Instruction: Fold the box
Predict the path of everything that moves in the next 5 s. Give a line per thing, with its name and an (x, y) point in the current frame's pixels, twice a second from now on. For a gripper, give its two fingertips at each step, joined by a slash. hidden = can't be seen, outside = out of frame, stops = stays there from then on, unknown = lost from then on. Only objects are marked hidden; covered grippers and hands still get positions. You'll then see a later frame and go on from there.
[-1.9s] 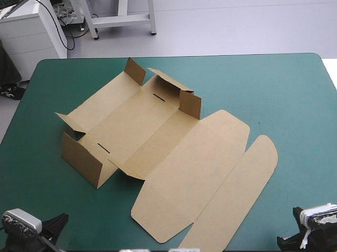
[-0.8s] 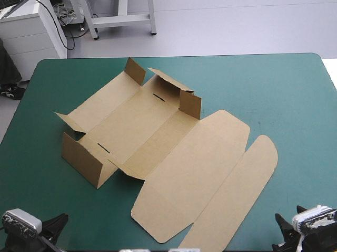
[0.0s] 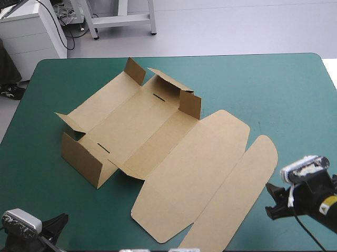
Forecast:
brown cardboard box: (171, 152) (171, 152) (171, 152) (171, 152) (168, 155) (163, 159) (155, 175) stops
right gripper: (267, 185)/(290, 176) (243, 136)/(259, 125) (218, 90)/(228, 78) (196, 100)/(203, 89) (184, 106)/(188, 97) (177, 110)/(180, 104) (165, 119)/(167, 114) (173, 106)/(177, 97) (180, 93)/(188, 80) (197, 74)/(213, 58) (244, 102)/(269, 84)

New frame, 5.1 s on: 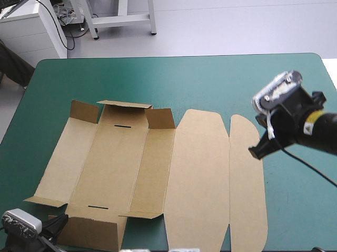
left gripper: (65, 214)/(68, 216) (65, 214)/(68, 216) (67, 215)/(73, 219) (52, 204)/(77, 217) (35, 171)/(61, 176) (30, 150)/(53, 156) (30, 146)/(50, 154) (32, 145)/(48, 156) (36, 150)/(49, 162) (44, 163)/(54, 173) (46, 166)/(55, 170)
right gripper: (258, 118)/(284, 100) (274, 179)/(278, 176) (272, 202)/(275, 199) (271, 203)/(274, 200) (270, 203)/(274, 201) (269, 206)/(272, 203) (268, 207)/(271, 204) (267, 208)/(271, 205) (266, 209)/(270, 206) stops

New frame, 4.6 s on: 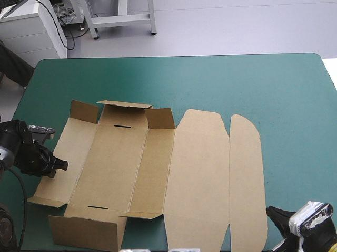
brown cardboard box: (155, 177) (155, 177) (155, 177) (157, 178) (164, 177) (187, 174) (188, 173) (183, 174) (176, 170) (174, 166) (179, 173)
left gripper: (45, 164)/(54, 175) (47, 166)/(55, 170) (49, 167)/(56, 165) (53, 171)/(58, 169) (71, 171)/(74, 169) (97, 167)/(99, 165) (106, 163)/(108, 161) (101, 165)/(104, 164) (108, 138)/(110, 139) (132, 109)/(133, 111) (152, 111)/(152, 114)

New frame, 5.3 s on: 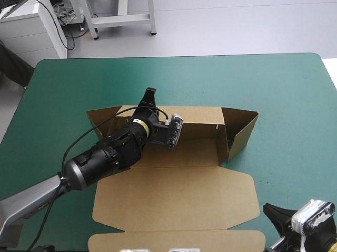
left gripper: (156, 111)/(156, 113) (157, 102)/(157, 105) (157, 102)/(157, 105) (154, 108)/(154, 110) stops
right gripper: (263, 206)/(266, 203) (270, 202)/(276, 197) (265, 192)/(282, 185) (262, 124)/(282, 118) (240, 112)/(255, 106) (228, 111)/(240, 105) (230, 117)/(241, 110) (231, 99)/(240, 89) (231, 112)/(239, 104) (228, 127)/(235, 121) (221, 142)/(226, 136)

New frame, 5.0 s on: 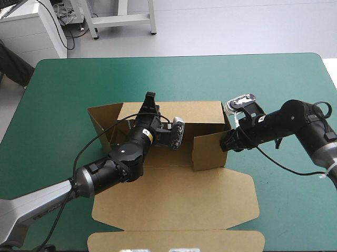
brown cardboard box: (172, 176) (172, 176) (171, 176) (171, 175) (171, 175) (168, 175) (174, 173) (179, 175) (189, 174) (208, 167) (213, 167)
left gripper: (156, 108)/(156, 110) (156, 108)/(156, 110) (155, 108)/(155, 110) (154, 107)/(154, 110) (154, 107)/(154, 110) (157, 108)/(157, 114) (171, 120)/(169, 139) (151, 103)/(151, 130) (118, 88)/(126, 118) (67, 84)/(93, 104) (54, 107)/(81, 114)
right gripper: (221, 142)/(226, 136) (216, 141)/(224, 135) (211, 139)/(221, 133) (207, 136)/(218, 130) (207, 136)/(218, 131) (210, 134)/(215, 133) (205, 129)/(208, 128) (211, 128)/(215, 127) (223, 123)/(227, 122) (243, 112)/(247, 111) (246, 107)/(250, 106)

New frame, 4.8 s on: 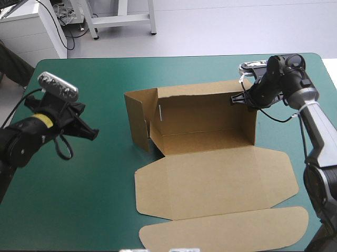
brown cardboard box: (214, 167) (213, 167) (211, 167) (210, 168) (210, 172) (210, 172) (211, 171) (216, 164) (222, 156) (232, 140) (234, 138)
left gripper: (57, 96)/(83, 106) (47, 133)/(75, 133) (36, 169)/(66, 160) (30, 192)/(61, 177) (31, 193)/(62, 179) (32, 193)/(62, 180) (32, 193)/(62, 179) (32, 192)/(62, 179) (35, 190)/(62, 179) (63, 175)/(73, 179) (69, 173)/(86, 181)
right gripper: (248, 108)/(252, 107) (242, 106)/(245, 105) (235, 105)/(239, 103) (229, 103)/(235, 101) (222, 102)/(233, 98) (225, 105)/(235, 101) (230, 107)/(238, 104) (238, 99)/(243, 97) (246, 90)/(250, 89) (263, 80)/(266, 78) (269, 79)/(272, 77)

